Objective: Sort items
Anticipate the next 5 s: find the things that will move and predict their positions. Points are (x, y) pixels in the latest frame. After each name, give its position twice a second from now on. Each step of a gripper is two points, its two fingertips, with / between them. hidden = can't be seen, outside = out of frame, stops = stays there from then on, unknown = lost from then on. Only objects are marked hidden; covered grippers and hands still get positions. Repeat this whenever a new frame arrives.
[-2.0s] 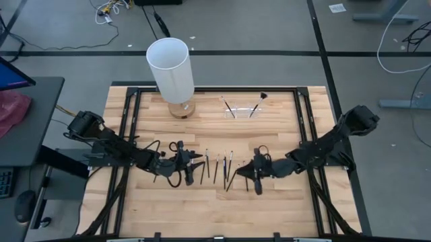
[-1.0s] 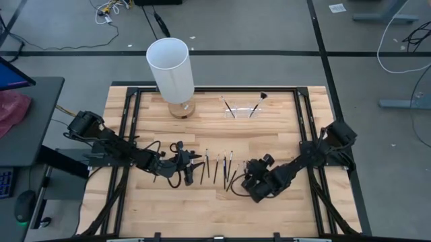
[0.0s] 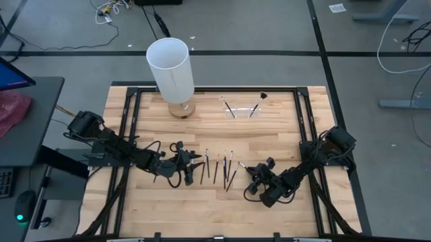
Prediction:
thin black makeup brush: (251, 171) (251, 172) (252, 169) (255, 166) (250, 169) (245, 173) (240, 176) (236, 179) (235, 179) (231, 176) (226, 172)
robot's left gripper: (202, 156)/(204, 162) (202, 156)/(204, 162) (202, 156)/(204, 162) (202, 157)/(204, 163) (202, 157)/(204, 163) (207, 166)/(207, 172) (216, 167)/(215, 176) (224, 171)/(222, 183) (224, 176)/(223, 181) (224, 181)/(224, 181) (224, 172)/(224, 172)
robot's right gripper: (248, 168)/(250, 165) (245, 165)/(248, 162) (247, 161)/(248, 160) (249, 162)/(250, 161) (248, 167)/(248, 167) (239, 170)/(240, 170) (231, 178)/(231, 177) (227, 181)/(227, 181) (227, 182)/(227, 181) (226, 183)/(226, 181) (232, 180)/(233, 171)

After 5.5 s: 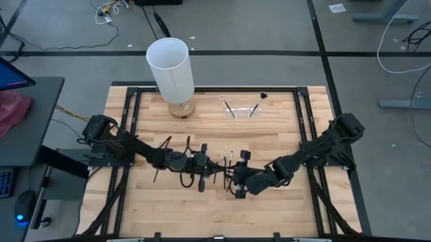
thin black makeup brush: (222, 168) (228, 143) (234, 118) (239, 107) stops
robot's left gripper: (225, 168)/(225, 169) (224, 165)/(224, 169) (207, 153)/(209, 161) (202, 156)/(204, 163) stops
robot's right gripper: (224, 173)/(225, 168) (227, 166)/(227, 165) (228, 121)/(228, 120) (236, 92)/(237, 91) (240, 96)/(240, 95) (238, 101)/(239, 101) (239, 103)/(240, 102) (238, 104)/(241, 102) (238, 100)/(242, 97) (227, 135)/(229, 130) (225, 169)/(226, 165)

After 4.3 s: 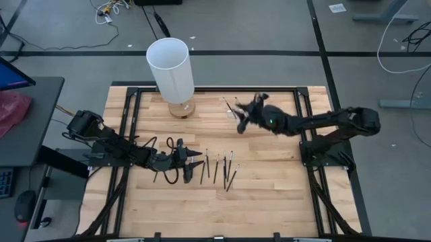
flat makeup brush with wide silver ferrule: (192, 165) (192, 165) (192, 165) (192, 165) (192, 165) (190, 163) (190, 163) (202, 168) (209, 167) stops
robot's left gripper: (203, 154)/(204, 161) (202, 154)/(204, 162) (197, 163)/(199, 169) (181, 165)/(185, 170) (189, 159)/(196, 165) (186, 161)/(189, 164) (187, 164)/(189, 165) (206, 166)/(206, 168) (212, 166)/(212, 168) stops
robot's right gripper: (232, 111)/(234, 107) (226, 163)/(227, 159) (223, 169)/(224, 163) (221, 168)/(223, 157) (220, 166)/(223, 155) (220, 168)/(223, 157) (220, 170)/(222, 159) (218, 174)/(219, 162) (211, 175)/(211, 163) (211, 172)/(211, 167) (211, 169)/(211, 167)

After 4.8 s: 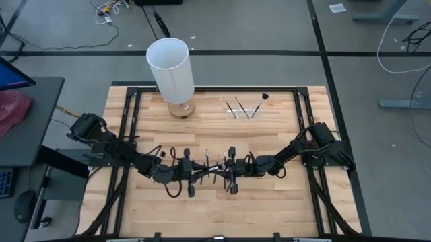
flat makeup brush with wide silver ferrule: (209, 169) (210, 168) (211, 166) (223, 158) (254, 124) (263, 104) (261, 104) stops
robot's left gripper: (211, 166)/(212, 169) (209, 161)/(211, 170) (209, 168)/(210, 178) (206, 164)/(208, 174) (206, 162)/(208, 171) (207, 157)/(210, 167) stops
robot's right gripper: (211, 171)/(211, 169) (211, 169)/(211, 167) (211, 169)/(211, 167) (222, 160)/(222, 158) (257, 121)/(258, 119) (262, 104)/(263, 103) (258, 107)/(260, 107) (259, 107)/(260, 105) (258, 103)/(263, 100) (261, 93)/(266, 90) (238, 119)/(241, 114)

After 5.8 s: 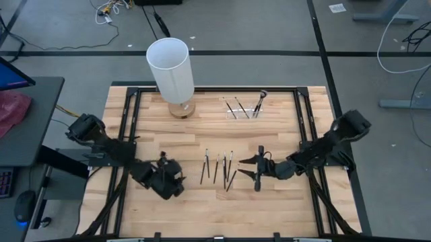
round-headed makeup brush: (159, 167) (159, 167) (159, 167) (159, 167) (165, 165) (170, 168) (170, 173) (176, 173) (199, 173) (203, 174) (206, 175)
robot's left gripper: (181, 170)/(186, 178) (162, 168)/(168, 174) (157, 161)/(164, 166) (160, 161)/(164, 165) (169, 163)/(172, 166) (174, 167)/(175, 167) (175, 171)/(176, 172) (181, 171)/(182, 171) (203, 173)/(203, 174) (213, 174)/(213, 175) (213, 174)/(213, 175)
robot's right gripper: (237, 169)/(239, 161) (235, 163)/(236, 156) (234, 163)/(236, 156) (234, 163)/(236, 156) (234, 163)/(236, 156) (234, 163)/(236, 156) (234, 163)/(236, 156) (234, 163)/(236, 156) (232, 166)/(233, 159) (222, 175)/(222, 165) (222, 174)/(221, 168)

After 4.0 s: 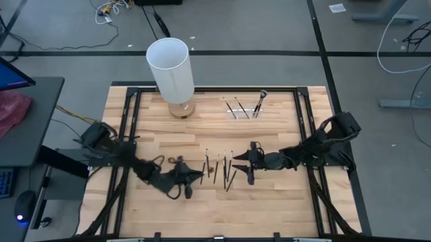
round-headed makeup brush: (199, 173) (203, 174) (206, 175) (207, 175) (211, 178) hidden hidden (258, 104) stops
robot's left gripper: (203, 173)/(203, 174) (213, 174)/(213, 175) (213, 174)/(213, 175) (213, 174)/(213, 175) (215, 165)/(215, 169) (211, 161)/(212, 168) stops
robot's right gripper: (232, 166)/(233, 159) (222, 175)/(222, 165) (222, 174)/(221, 168) (222, 175)/(221, 174) (225, 177)/(225, 177) (257, 144)/(257, 144) (270, 102)/(270, 102) (266, 104)/(266, 104) (262, 107)/(262, 105) (260, 107)/(259, 105) (258, 104)/(258, 103)

